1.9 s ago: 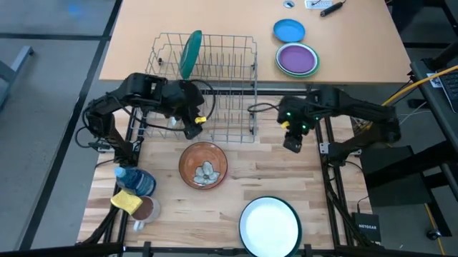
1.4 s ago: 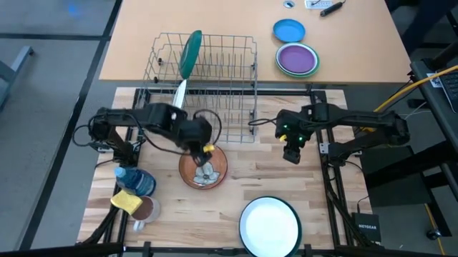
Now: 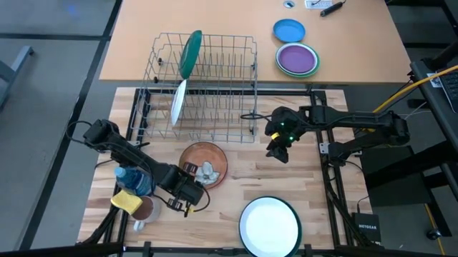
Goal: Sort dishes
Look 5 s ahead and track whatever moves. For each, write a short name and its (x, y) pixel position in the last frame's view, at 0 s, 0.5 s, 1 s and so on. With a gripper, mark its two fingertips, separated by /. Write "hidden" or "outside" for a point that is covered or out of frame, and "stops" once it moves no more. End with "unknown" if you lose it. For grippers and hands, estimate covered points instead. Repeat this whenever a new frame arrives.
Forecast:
robot's left gripper: (191, 185)/(189, 191) (189, 179)/(187, 185) (192, 178)/(191, 181) (199, 184)/(199, 184) (209, 192)/(209, 192) (213, 194)/(213, 194) (211, 188)/(212, 195) (202, 185)/(200, 194) (197, 181)/(195, 190) (199, 182)/(199, 184) (209, 190)/(209, 190)
robot's right gripper: (266, 156)/(267, 150) (264, 155)/(265, 149) (264, 154)/(265, 148) (264, 154)/(265, 148) (264, 155)/(265, 149) (257, 157)/(257, 151) (256, 172)/(255, 166) (254, 176)/(254, 169) stops

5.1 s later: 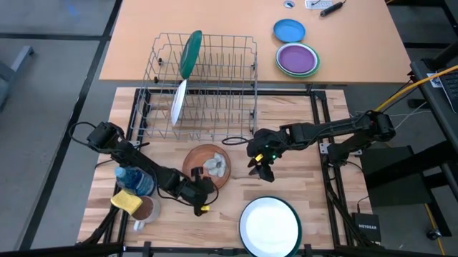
brown plate with flower pattern: (207, 168) (207, 168) (207, 169) (208, 170) (214, 173) (215, 173) (215, 173) (214, 174) (213, 175) (216, 172) (218, 169)
robot's left gripper: (212, 192)/(212, 192) (216, 193)/(216, 193) (220, 181)/(220, 182) (195, 166)/(195, 166) (204, 171)/(204, 171) (204, 170)/(204, 170) (204, 170)/(204, 170) (205, 170)/(205, 170) (211, 168)/(211, 168) (212, 153)/(212, 153) (191, 128)/(191, 128)
robot's right gripper: (249, 174)/(248, 167) (245, 176)/(241, 169) (237, 175)/(234, 169) (235, 175)/(232, 169) (239, 177)/(235, 170) (240, 179)/(235, 174) (236, 177)/(231, 173) (232, 177)/(231, 176) (231, 183)/(231, 183) (231, 182)/(231, 181) (230, 176)/(229, 176)

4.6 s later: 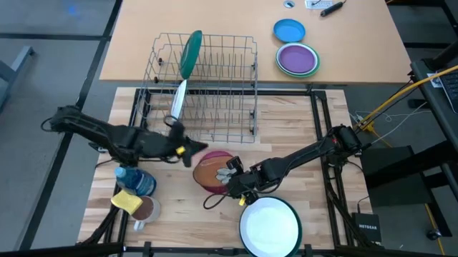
brown plate with flower pattern: (216, 171) (219, 169) (216, 158) (204, 136) (193, 114) (181, 100) (175, 97) (176, 98) stops
robot's left gripper: (208, 146)/(208, 146) (190, 126)/(190, 126) (189, 126)/(189, 126) (187, 121)/(187, 121) (182, 123)/(182, 123) (180, 119)/(180, 119) (178, 113)/(178, 113) stops
robot's right gripper: (231, 181)/(231, 181) (229, 176)/(228, 175) (223, 168)/(223, 167) (213, 142)/(213, 142) (202, 115)/(203, 115) (190, 86)/(190, 86) (184, 86)/(184, 86) (182, 88)/(182, 88) (184, 89)/(185, 89) stops

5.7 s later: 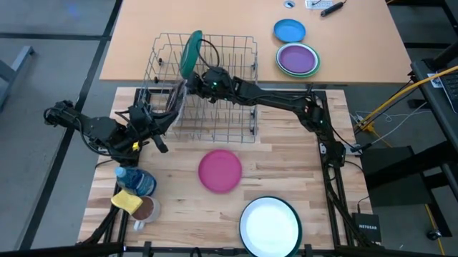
pink plate: (220, 171) (220, 171) (220, 171) (220, 171) (220, 171) (220, 171) (220, 171) (220, 171) (220, 171) (214, 165) (210, 162)
large white plate: (269, 227) (269, 227) (269, 227) (269, 227) (269, 227) (269, 227) (269, 227) (269, 227) (266, 221) (255, 199) (250, 188)
dark green plate: (270, 228) (270, 228) (270, 228) (270, 228) (270, 228) (270, 228) (270, 228) (270, 228) (267, 222) (257, 200) (252, 190)
robot's left gripper: (178, 113)/(178, 113) (179, 114)/(179, 114) (179, 115)/(179, 115) (185, 123)/(185, 123) (206, 149)/(206, 149) (217, 164)/(217, 164) stops
robot's right gripper: (187, 83)/(189, 84) (185, 87)/(186, 88) (185, 90)/(186, 89) (220, 140)/(219, 138) (263, 177)/(262, 173) (284, 200)/(283, 197) (289, 217)/(287, 215) (276, 218)/(274, 216) (271, 204)/(270, 202) (251, 177)/(251, 175) (246, 164)/(246, 161)

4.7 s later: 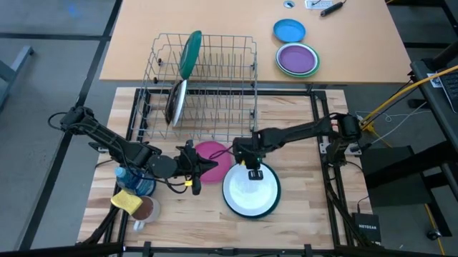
pink plate: (210, 162) (210, 162) (210, 162) (210, 162) (210, 162) (212, 162) (214, 162) (217, 164) (222, 167) (225, 171) (229, 174)
robot's left gripper: (218, 164)/(218, 164) (210, 166)/(210, 167) (204, 170)/(204, 178) (206, 178)/(203, 185) (205, 177)/(203, 183) (205, 178)/(205, 179) (211, 181)/(211, 181) (214, 181)/(214, 181) (216, 185)/(216, 185) (220, 187)/(220, 187) (226, 188)/(226, 189)
robot's right gripper: (247, 169)/(247, 166) (244, 162)/(244, 159) (239, 160)/(239, 158) (239, 160)/(239, 158) (239, 160)/(239, 158) (240, 162)/(239, 160) (242, 166)/(241, 164) (242, 172)/(241, 170) (242, 173)/(240, 170) (245, 177)/(240, 170) (245, 180)/(240, 173)

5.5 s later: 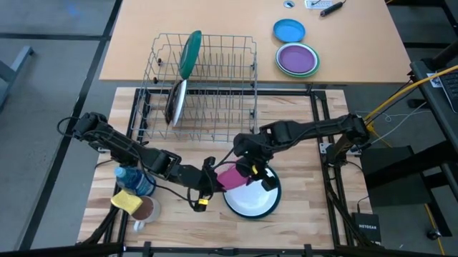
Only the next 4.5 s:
pink plate: (232, 178) (235, 176) (233, 166) (235, 131) (237, 96) (232, 94) (228, 92) (223, 96) (234, 81) (287, 76)
robot's left gripper: (226, 190)/(226, 190) (227, 174)/(227, 181) (206, 154)/(207, 162) (187, 129)/(189, 136) (186, 128)/(188, 136) (186, 128)/(189, 135) (187, 124)/(190, 131) stops
robot's right gripper: (245, 182)/(245, 181) (245, 182)/(245, 181) (242, 171)/(241, 170) (231, 114)/(231, 113) (232, 85)/(232, 85) (226, 81)/(227, 81) (222, 77)/(223, 77) (219, 81)/(220, 81) (232, 68)/(232, 68) (281, 68)/(281, 68)

